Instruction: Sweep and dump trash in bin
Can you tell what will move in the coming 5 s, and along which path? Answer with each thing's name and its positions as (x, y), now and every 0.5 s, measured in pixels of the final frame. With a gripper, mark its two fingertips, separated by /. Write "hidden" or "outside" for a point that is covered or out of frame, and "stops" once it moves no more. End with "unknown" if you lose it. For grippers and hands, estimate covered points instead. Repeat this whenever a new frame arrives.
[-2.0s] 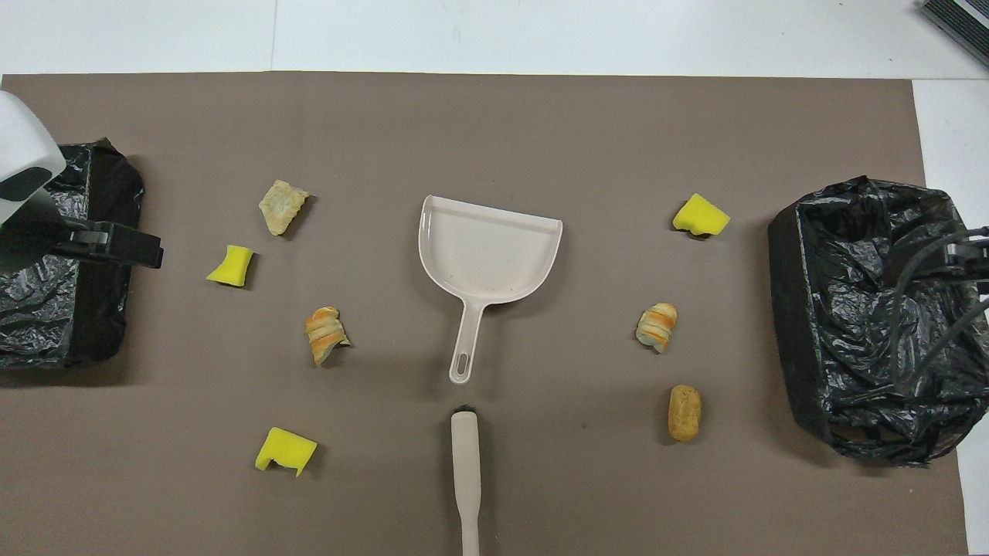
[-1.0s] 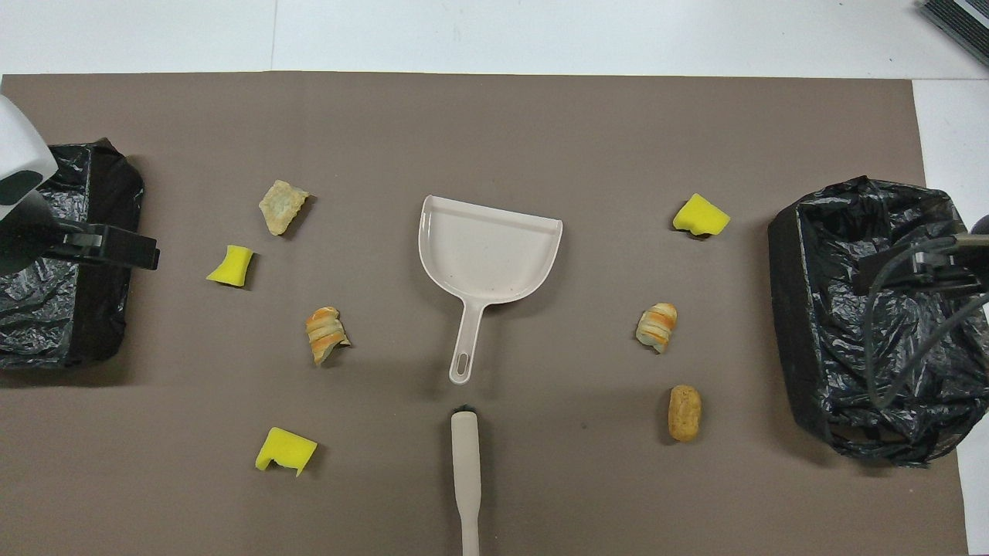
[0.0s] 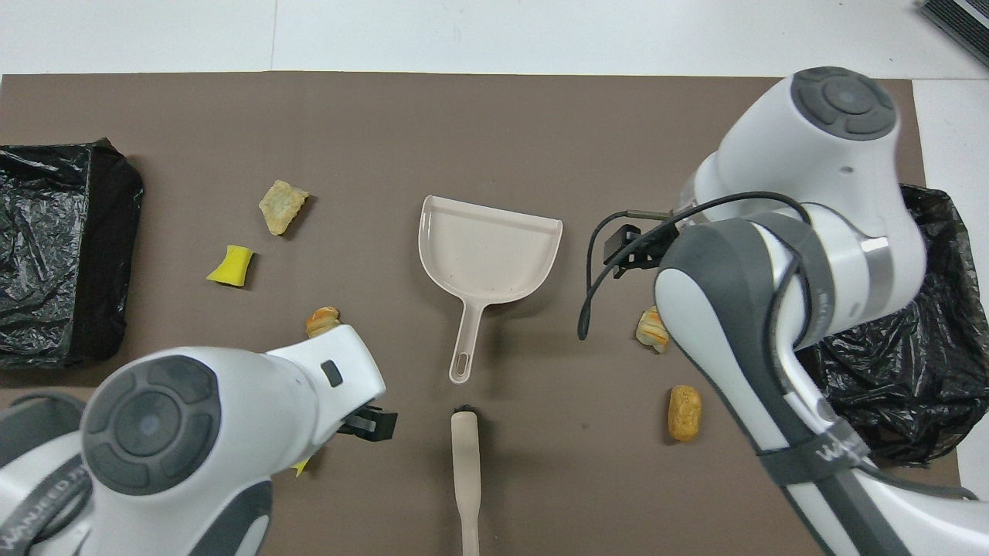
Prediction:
beige dustpan: (487, 267) (487, 267) (487, 267) (487, 267) (487, 267) (490, 265) (495, 250) (499, 235) stops
beige hand brush: (467, 491) (467, 491) (468, 491) (478, 494) (429, 489) (367, 458) (322, 416) (277, 373) (247, 318) (227, 254) (206, 190)
striped croissant piece: (326, 334) (326, 334) (326, 334) (326, 334) (326, 334) (327, 327) (329, 310) (331, 294) stops
notched yellow sponge piece: (286, 449) (286, 449) (286, 449) (286, 449) (286, 449) (284, 431) (279, 387) (274, 343) (272, 326) stops
robot's left gripper: (374, 415)/(303, 397) (471, 498)/(409, 482) (500, 553)/(447, 541) (479, 550)/(462, 547) outside/(392, 551) (300, 552)/(288, 539) (203, 518)/(195, 503) (207, 427)/(199, 414) (224, 373)/(215, 360) (202, 325)/(187, 317) (193, 225)/(178, 216)
robot's right gripper: (683, 280)/(616, 270) (573, 296)/(512, 277) (496, 334)/(439, 311) (486, 338)/(433, 315) (481, 352)/(446, 337) (512, 336)/(491, 336) (545, 315)/(524, 320) (545, 315)/(524, 320) (559, 309)/(538, 317) stops

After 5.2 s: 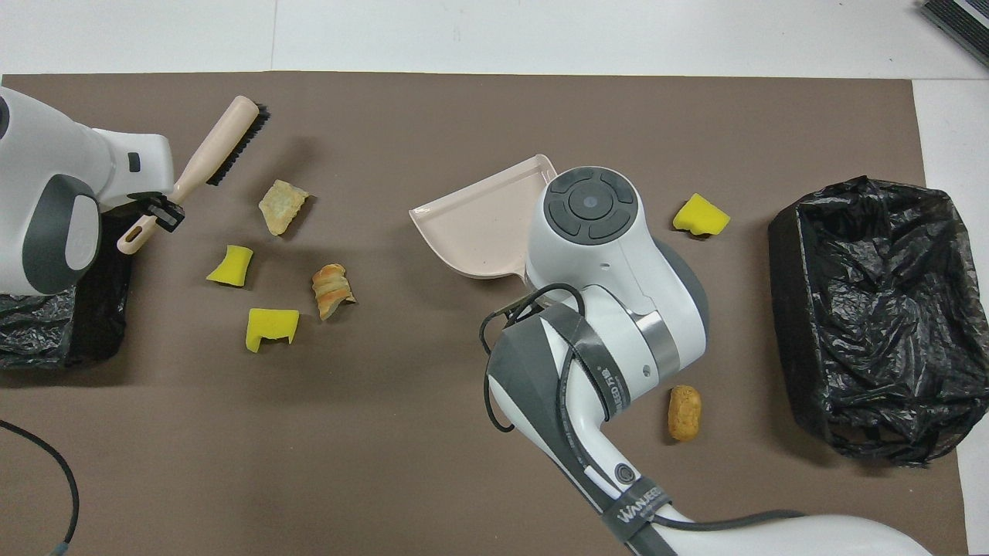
beige dustpan: (499, 236) (501, 241) (502, 246) (510, 256) (513, 259) (516, 265) (533, 275) (550, 288) (532, 304) (525, 329) (519, 334)
beige hand brush: (199, 168) (209, 216) (219, 264) (209, 296) (181, 332) (167, 361) (163, 377) (181, 373) (235, 359) (309, 336) (365, 354)
pale bread chunk: (283, 205) (295, 228) (306, 250) (300, 247) (300, 247) (301, 249) (301, 249) (301, 249) (306, 245) (323, 232) (338, 227)
small yellow sponge piece: (232, 267) (232, 286) (233, 305) (233, 309) (233, 309) (233, 309) (233, 309) (237, 308) (266, 299) (334, 278) (401, 299)
striped croissant piece: (331, 289) (331, 289) (331, 289) (331, 289) (331, 289) (331, 289) (331, 289) (331, 289) (341, 285) (372, 272) (407, 268)
notched yellow sponge piece: (272, 326) (272, 326) (272, 326) (273, 328) (274, 329) (274, 329) (274, 329) (276, 330) (296, 328) (344, 317) (410, 334)
robot's left gripper: (171, 209)/(157, 199) (176, 230)/(164, 219) (192, 298)/(181, 286) (185, 331)/(172, 320) (167, 376)/(148, 373) (169, 400)/(150, 404) (175, 408)/(157, 414) (182, 409)/(163, 414) (253, 387)/(236, 390) (321, 367)/(306, 370) (368, 384)/(352, 384)
robot's right gripper: (563, 308)/(543, 318) (566, 309)/(547, 319) (566, 309)/(547, 319) (578, 311)/(560, 323) (580, 311)/(562, 323) (589, 312)/(573, 325) (648, 313)/(635, 330) (645, 310)/(635, 329) (637, 302)/(635, 323) (625, 301)/(627, 322) (615, 306)/(617, 327)

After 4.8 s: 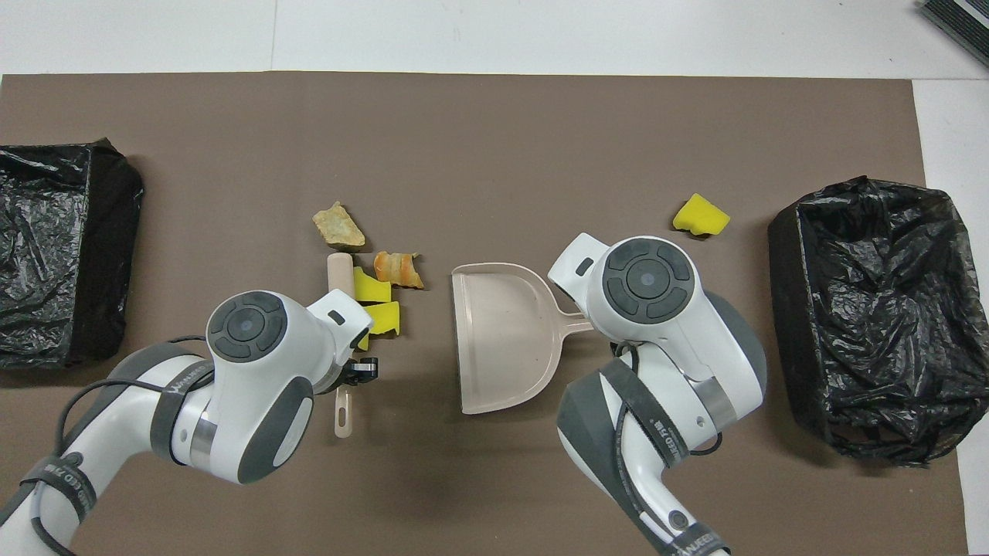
beige dustpan: (516, 335) (523, 331) (527, 329) (529, 328) (529, 327) (530, 328) (532, 329) (536, 328) (540, 323) (538, 308) (569, 280)
beige hand brush: (342, 343) (401, 371) (461, 392) (396, 326) (299, 238) (277, 220) (340, 260) (410, 314) (470, 363) (451, 387) (443, 434)
pale bread chunk: (338, 227) (337, 228) (337, 229) (337, 229) (337, 229) (345, 231) (387, 251) (463, 296) (517, 317) (513, 303) (543, 277)
small yellow sponge piece: (369, 287) (449, 318) (502, 329) (504, 326) (504, 324) (506, 325) (508, 327) (522, 331) (557, 326) (557, 308) (591, 278)
striped croissant piece: (397, 269) (423, 268) (439, 267) (439, 267) (439, 267) (439, 267) (450, 272) (495, 288) (517, 285) (509, 268) (537, 239)
notched yellow sponge piece: (377, 321) (460, 353) (515, 367) (516, 365) (515, 363) (517, 363) (518, 364) (524, 366) (535, 360) (537, 345) (570, 317)
robot's left gripper: (353, 377)/(337, 378) (399, 400)/(383, 399) (471, 429)/(454, 429) (406, 366)/(389, 368) (287, 266)/(270, 265) (257, 255)/(243, 249) (326, 293)/(312, 286) (408, 361)/(394, 355) (469, 403)/(453, 400) (445, 431)/(427, 431) (448, 478)/(430, 480)
robot's right gripper: (613, 306)/(615, 327) (619, 312)/(619, 333) (623, 314)/(624, 335) (625, 312)/(625, 333) (625, 312)/(625, 333) (627, 313)/(627, 334) (629, 314)/(628, 335) (634, 318)/(633, 339) (637, 318)/(636, 338) (622, 293)/(624, 314) (667, 253)/(669, 275)

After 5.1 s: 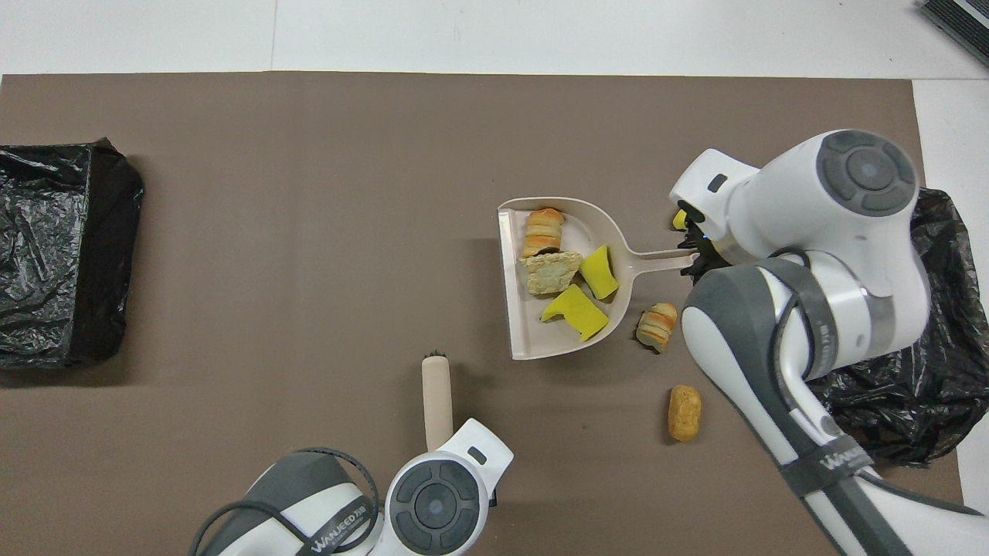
beige dustpan: (575, 275) (706, 259) (854, 266) (955, 302) (978, 299) (969, 297) (854, 246) (719, 195) (609, 178) (517, 203) (468, 219)
beige hand brush: (442, 443) (454, 462) (456, 464) (456, 465) (456, 468) (460, 488) (465, 502) stops
pale bread chunk: (549, 272) (673, 256) (819, 263) (905, 299) (852, 306) (831, 314) (831, 314) (831, 314) hidden (831, 314) (831, 314)
small yellow sponge piece: (598, 272) (724, 260) (874, 267) (959, 297) (888, 294) (884, 306) (884, 306) (884, 306) hidden (884, 306) (884, 306)
striped croissant piece: (542, 233) (666, 215) (811, 221) (899, 258) (865, 256) (862, 256) hidden (862, 256) hidden (862, 256) (862, 256)
notched yellow sponge piece: (576, 312) (700, 299) (849, 307) (933, 346) (865, 371) (873, 366) stops
robot's left gripper: (451, 494)/(434, 496) (466, 514)/(449, 515) (466, 513)/(449, 515) (464, 515)/(447, 516) (464, 516)/(447, 516) (467, 546)/(450, 545) outside (481, 552)/(437, 554) (429, 464)/(363, 462) (306, 353)/(233, 344) (178, 286)/(95, 272)
robot's right gripper: (683, 248)/(686, 270) (820, 224)/(822, 247) (987, 245)/outside outside outside outside outside (823, 259)/(805, 275) (666, 257)/(645, 264) (547, 289)/(526, 292) (479, 302)/(459, 301)

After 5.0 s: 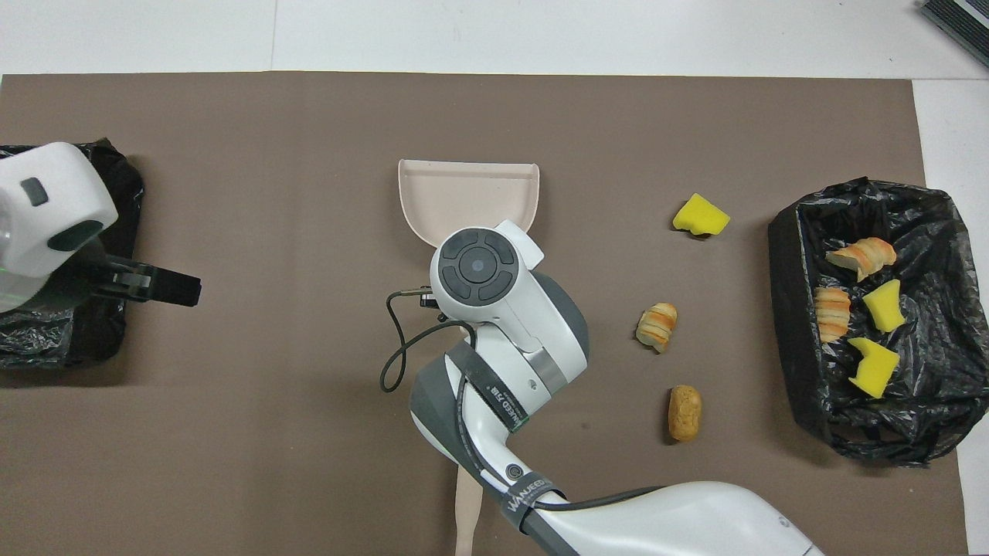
beige dustpan: (468, 218) (467, 227) (467, 227) (467, 227) (467, 227) (467, 227) (467, 227) (467, 227) (470, 222) (464, 228) (466, 289)
beige hand brush: (470, 502) (470, 502) (470, 502) (470, 502) (470, 502) (470, 502) (479, 501) (544, 477) (635, 415) (701, 320) (709, 264)
robot's left gripper: (187, 291)/(105, 278) (158, 273)/(71, 258) (159, 275)/(72, 260) (157, 271)/(69, 264) (169, 245)/(81, 243) (359, 233)/(289, 220) (492, 287)/(433, 277) (490, 298)/(434, 290) (468, 286)/(444, 281) (428, 287)/(413, 275) (390, 321)/(384, 302)
robot's right gripper: (480, 302)/(460, 302) (480, 308)/(456, 307) (524, 327)/(462, 325) (509, 434)/(445, 426) (498, 527)/(437, 518) outside/(449, 551) outside (545, 527)/(528, 524) (643, 464)/(624, 463) (723, 358)/(704, 362) (771, 247)/(753, 255)

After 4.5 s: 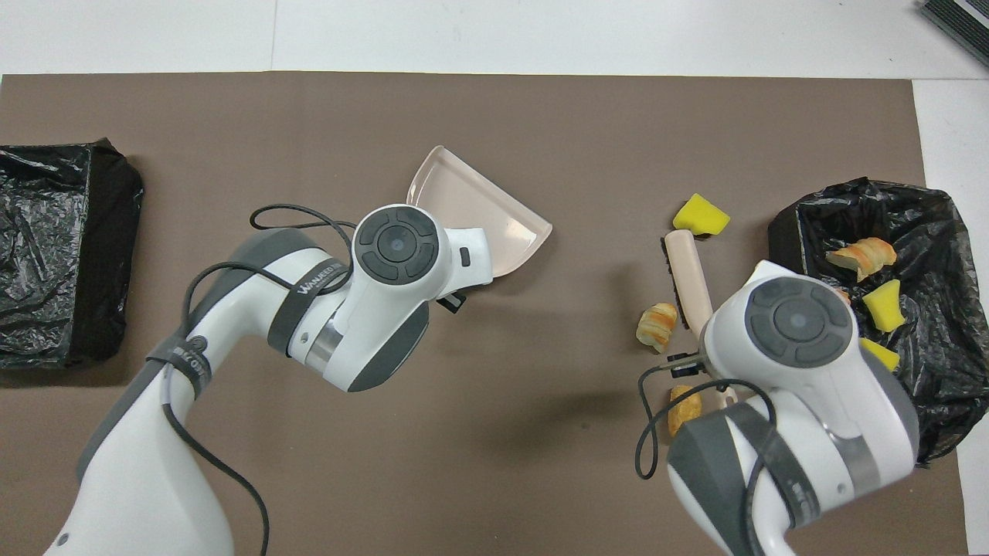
beige dustpan: (464, 229) (466, 290) (468, 351) (465, 365) stops
beige hand brush: (702, 318) (709, 263) (717, 208) (673, 273) (617, 320) (711, 344) (731, 413) (732, 435) (683, 417) (618, 403) (542, 407)
chunky yellow sponge piece: (700, 216) (699, 217) (699, 218) hidden hidden (615, 349) (615, 349) (615, 349) (600, 351) (545, 349) (477, 329)
striped croissant piece: (657, 326) (657, 326) (657, 326) hidden hidden (655, 361) (655, 361) (655, 361) (639, 359) (582, 357) (501, 358)
brown oblong bread roll: (685, 412) (685, 412) (685, 412) (685, 412) hidden (685, 412) (685, 412) (685, 412) (647, 408) (591, 404) (528, 405)
robot's left gripper: (427, 287)/(411, 275) (390, 322)/(384, 303) (395, 373)/(392, 353) (390, 385)/(387, 365) (389, 387)/(386, 366) (392, 390)/(389, 369) stops
robot's right gripper: (724, 356)/(706, 360) (771, 246)/(753, 254) (752, 222)/(737, 232) (703, 298)/(689, 306) (630, 351)/(615, 358) (736, 373)/(719, 376) (753, 453)/(737, 455) (756, 478)/(740, 480) (700, 451)/(683, 452) (627, 436)/(610, 436) (547, 444)/(531, 444)

